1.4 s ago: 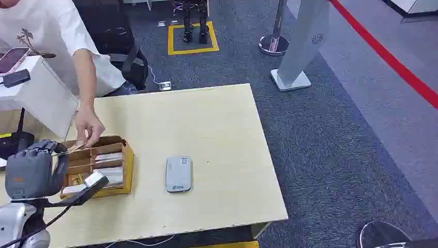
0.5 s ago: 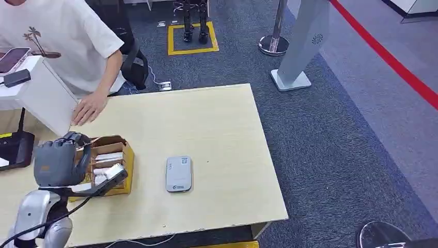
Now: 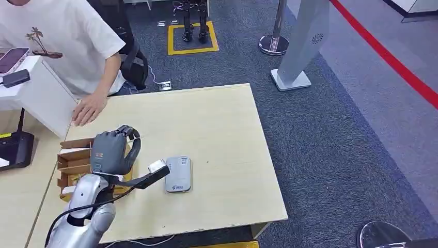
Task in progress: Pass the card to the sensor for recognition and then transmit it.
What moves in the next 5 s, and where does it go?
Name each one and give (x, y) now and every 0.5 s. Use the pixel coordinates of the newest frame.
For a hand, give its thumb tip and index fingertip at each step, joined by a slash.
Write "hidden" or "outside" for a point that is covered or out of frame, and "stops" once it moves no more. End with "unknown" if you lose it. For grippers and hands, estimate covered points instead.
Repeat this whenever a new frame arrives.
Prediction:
gold card: (131, 140) (153, 150) (176, 159) (182, 165) (179, 168) (176, 167) (139, 146) (95, 143) (62, 148) (49, 149) (54, 112)
left hand (robot): (138, 140)/(136, 134) (157, 151)/(155, 144) (176, 162)/(174, 155) (181, 168)/(179, 160) (177, 170)/(176, 163) (174, 169)/(173, 163) (137, 149)/(135, 143) (94, 146)/(91, 140) (60, 153)/(57, 146) (44, 155)/(41, 149) (53, 158)/(29, 134)
hand (human) on the right: (75, 112)/(74, 123) (75, 112)/(74, 123) (75, 112)/(74, 123) (75, 112)/(75, 123) (75, 112)/(75, 123) (74, 112)/(74, 123) (73, 112)/(74, 122) (79, 113)/(86, 120) (69, 130)/(74, 136) (57, 138)/(59, 144) (64, 104)/(67, 112)

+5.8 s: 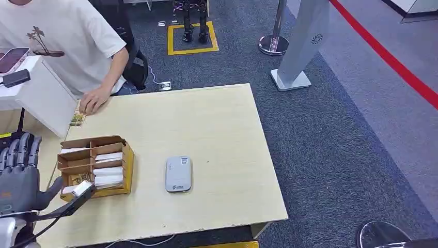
left hand (robot): (60, 180)/(38, 138) (70, 184)/(51, 142) (80, 189)/(64, 146) (90, 194)/(77, 151) (90, 193)/(77, 151) (93, 196)/(79, 154) (96, 199)/(84, 157) (100, 202)/(90, 159) (104, 205)/(94, 162) stops
hand (human) on the right: (81, 109)/(83, 113) (79, 109)/(80, 115) (78, 108)/(78, 118) (77, 108)/(75, 120) (77, 108)/(77, 122) stops

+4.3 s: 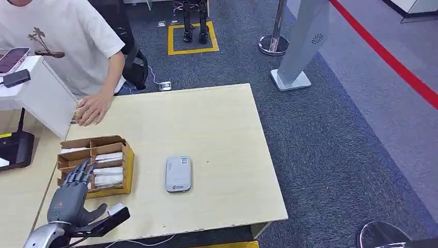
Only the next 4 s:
gold card: (106, 186) (106, 186) (106, 186) (106, 186) (106, 186) (103, 187) (81, 165) (40, 130) (21, 112)
left hand (robot): (105, 206)/(94, 164) (105, 206)/(94, 164) (105, 206)/(94, 164) (104, 206)/(93, 165) (97, 194)/(97, 187) (96, 192)/(95, 185) (71, 172)/(69, 165) (30, 137)/(26, 131) (10, 118)/(6, 111)
hand (human) on the right: (77, 107)/(78, 123) (77, 107)/(78, 123) (77, 108)/(79, 123) (77, 108)/(79, 123) (77, 108)/(79, 123) (77, 108)/(79, 123) (75, 115)/(74, 128) (75, 127)/(71, 141) (43, 113)/(46, 122)

